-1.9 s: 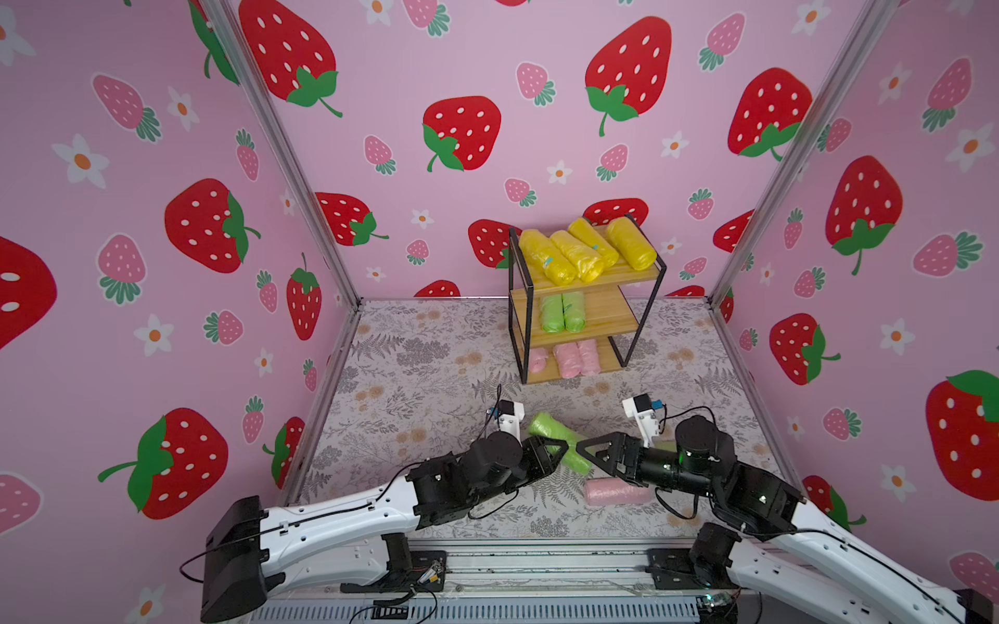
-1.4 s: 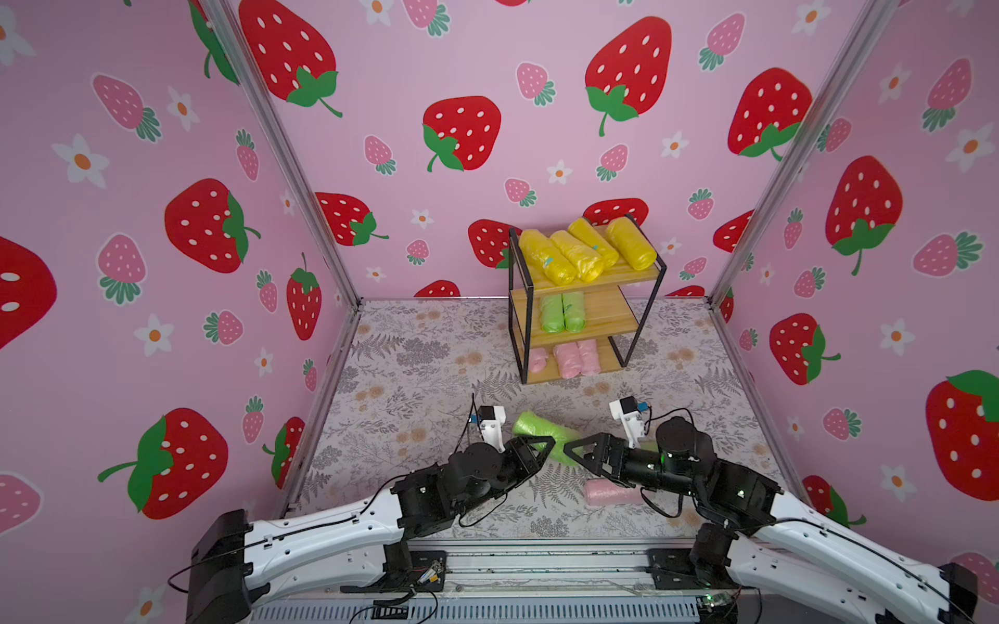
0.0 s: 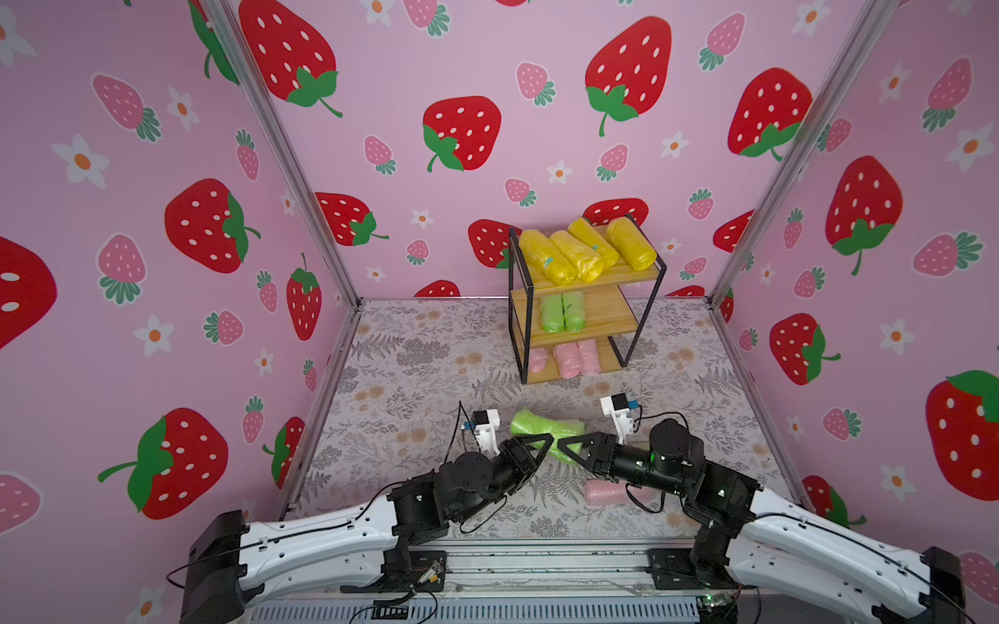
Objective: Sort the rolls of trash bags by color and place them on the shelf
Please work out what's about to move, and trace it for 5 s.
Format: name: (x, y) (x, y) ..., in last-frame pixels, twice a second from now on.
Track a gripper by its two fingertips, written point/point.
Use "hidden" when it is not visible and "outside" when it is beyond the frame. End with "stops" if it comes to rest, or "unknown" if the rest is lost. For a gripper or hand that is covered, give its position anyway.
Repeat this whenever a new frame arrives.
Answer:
green trash bag roll: (548, 434) (577, 414) (606, 353) (605, 314) (601, 306) (610, 304) (601, 307) stops
robot's left gripper: (546, 444)/(551, 437) (529, 451)/(541, 435) (507, 453)/(519, 437) (486, 453)/(498, 437) (493, 454)/(508, 439) (509, 449)/(527, 433) (517, 473)/(539, 456) (529, 486)/(552, 470) (531, 486)/(552, 470) (519, 488)/(539, 471) (513, 492)/(532, 474)
robot's right gripper: (557, 441)/(562, 445) (579, 427)/(583, 431) (610, 360)/(610, 366) (614, 301)/(611, 308) (606, 301)/(602, 313) (603, 304)/(598, 328) (605, 366)/(606, 390) (616, 405)/(647, 401) (624, 496)/(638, 458) (635, 530)/(636, 488) (620, 514)/(622, 486)

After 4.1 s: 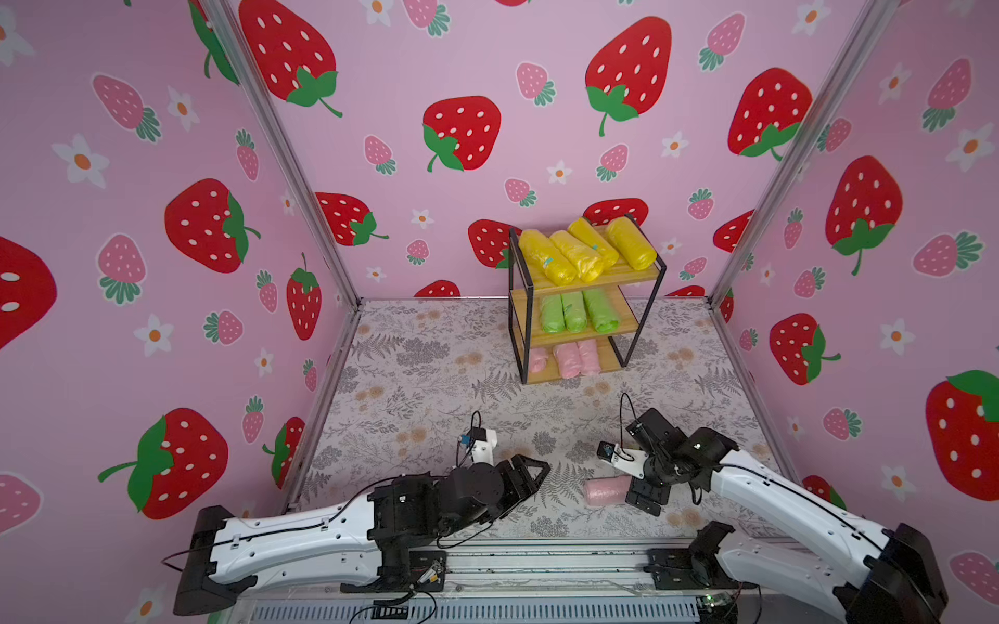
pink trash bag roll: (618, 490) (612, 487) (607, 484) (582, 456) (568, 432) (559, 454) (550, 470) (552, 470) (561, 475) (552, 472) (547, 470)
robot's left gripper: (528, 485)/(549, 468) (519, 488)/(538, 470) (511, 491)/(530, 474) (505, 479)/(521, 469) (508, 460)/(525, 472) (540, 453)/(559, 474) (526, 439)/(547, 453) (534, 438)/(543, 443) (549, 443)/(557, 447) (525, 441)/(534, 437) (527, 448)/(537, 443)
robot's right gripper: (627, 500)/(639, 461) (634, 530)/(635, 488) (614, 504)/(616, 486) (586, 465)/(590, 453) (557, 446)/(562, 440) (547, 466)/(551, 464) (536, 485)/(540, 481) (538, 485)/(542, 481) (544, 479)/(559, 469) (562, 467)/(578, 465) (559, 462)/(569, 468)

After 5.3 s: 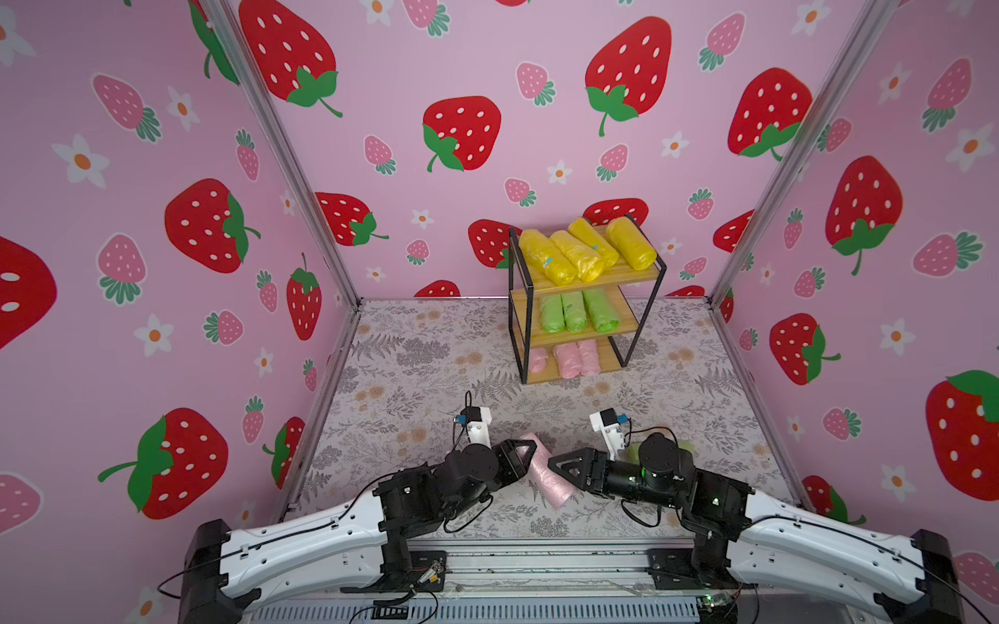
pink trash bag roll: (546, 471) (539, 472) (533, 472) (528, 469) (535, 466) (564, 444) (603, 408) (610, 388) (606, 367) (605, 358) (606, 359)
robot's left gripper: (525, 449)/(535, 444) (520, 445)/(529, 439) (512, 448)/(521, 443) (503, 448)/(511, 442) (503, 446)/(509, 440) (498, 452)/(516, 431) (481, 455)/(498, 433) (468, 461)/(483, 439) (462, 467)/(477, 444) (457, 465)/(473, 441) (463, 466)/(483, 441)
robot's right gripper: (545, 463)/(556, 470) (536, 466)/(547, 473) (522, 480)/(531, 485) (517, 486)/(528, 492) (522, 480)/(527, 483) (549, 465)/(552, 468) (608, 405)/(610, 412) (604, 372)/(606, 380) (603, 343)/(602, 350) (606, 344)/(604, 350) (609, 350)/(604, 361)

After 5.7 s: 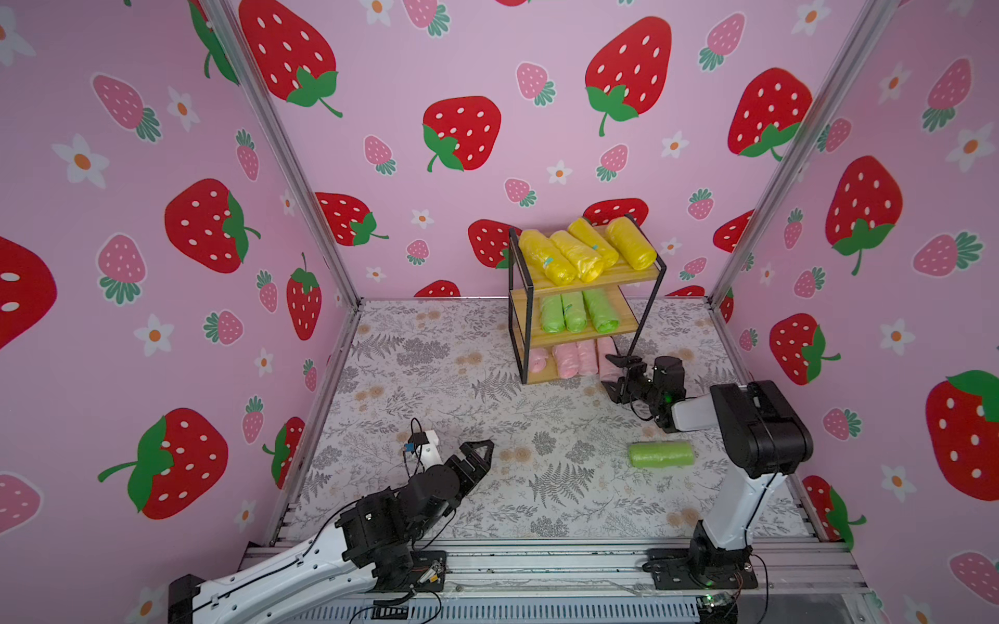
robot's left gripper: (470, 468)/(492, 443) (477, 467)/(500, 442) (478, 467)/(500, 444) (477, 468)/(499, 445) (476, 470)/(499, 447) (469, 471)/(491, 448) (470, 472)/(494, 449) (473, 475)/(499, 453) (470, 486)/(499, 465) (475, 497)/(506, 478) (473, 497)/(504, 476)
robot's right gripper: (611, 358)/(607, 382) (603, 364)/(606, 390) (606, 379)/(613, 401) (615, 386)/(619, 398) (615, 386)/(619, 397) (615, 373)/(620, 385) (614, 371)/(622, 392) (635, 388)/(654, 423) (640, 430)/(661, 464) (642, 441)/(660, 474) (641, 442)/(656, 470)

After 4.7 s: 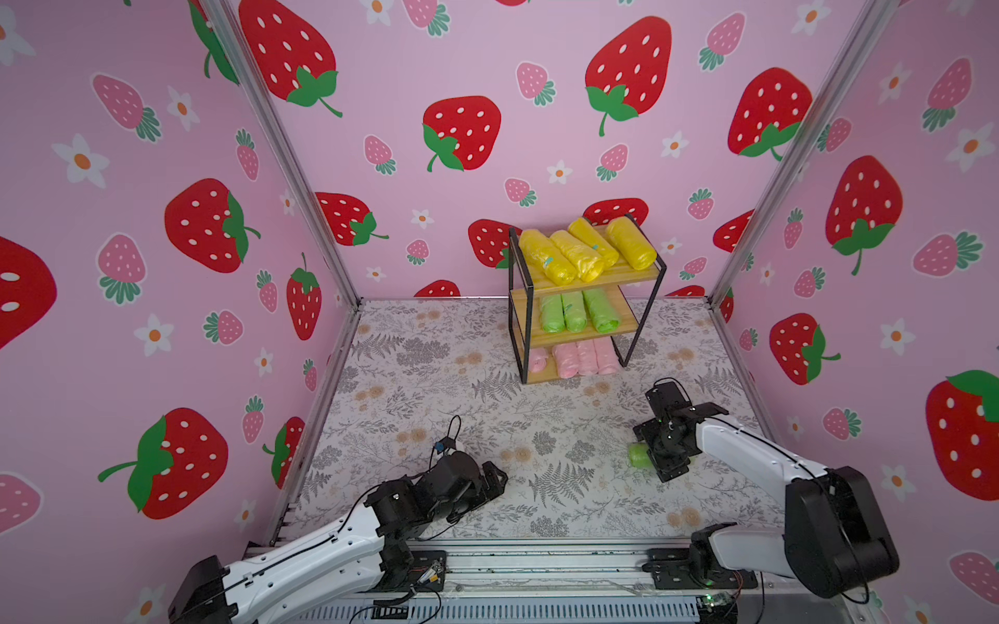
green trash bag roll: (660, 454) (659, 452) (642, 431) (584, 432) (546, 460) (535, 461) (525, 465) (521, 465) (502, 462) (492, 462) (484, 462)
robot's left gripper: (474, 497)/(506, 477) (472, 498)/(502, 477) (478, 486)/(505, 467) (496, 447)/(516, 435) (522, 441)/(534, 436) (525, 447)/(533, 443) (529, 446)/(532, 442) (526, 449)/(528, 445) (502, 446)/(504, 440) (483, 448)/(482, 441) (483, 450)/(483, 443)
robot's right gripper: (644, 441)/(660, 473) (644, 449)/(653, 465) (626, 433)/(634, 442) (571, 442)/(578, 444) (533, 474)/(541, 474) (521, 474)/(527, 473) (512, 479)/(519, 478) (509, 473)/(531, 469) (511, 489)/(537, 488) (490, 479)/(512, 477) (482, 476)/(500, 476)

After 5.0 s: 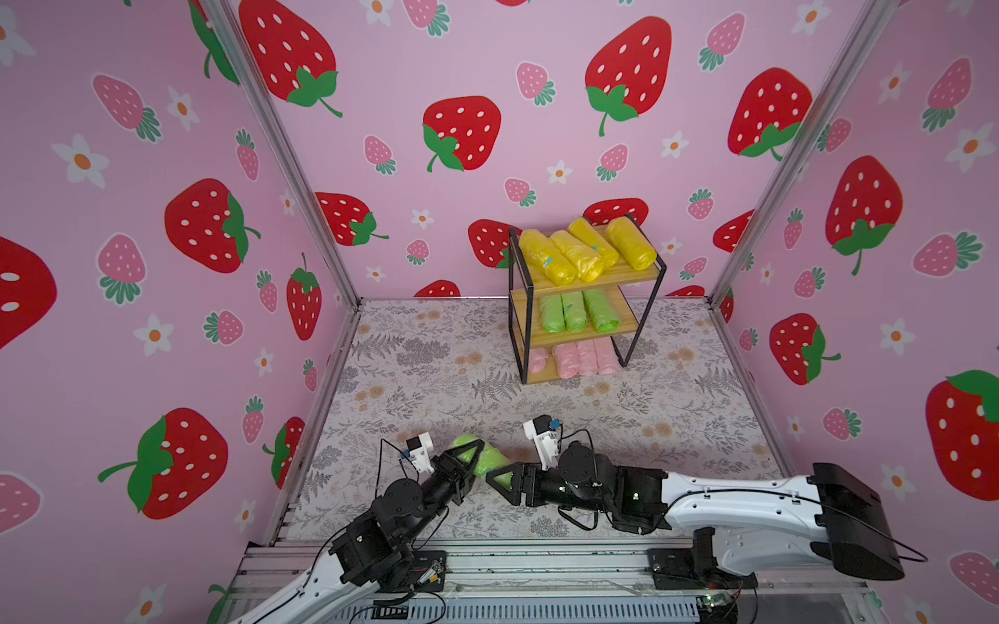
green trash bag roll: (484, 462) (484, 461) (493, 463) (545, 411) (612, 342) (609, 312) (621, 306) (624, 306) (622, 306) (612, 306) (602, 306)
robot's left gripper: (483, 450)/(483, 443) (482, 449)/(482, 441) (484, 456)/(484, 437) (477, 460)/(479, 435) stops
robot's right gripper: (482, 476)/(500, 476) (487, 472)/(498, 474) (497, 470)/(505, 472) (534, 437)/(540, 441) (612, 354)/(614, 363) (613, 317)/(614, 327) (626, 306)/(625, 317) (632, 305)/(630, 316) (629, 309)/(628, 321) (615, 308)/(614, 320) (606, 307)/(606, 321)

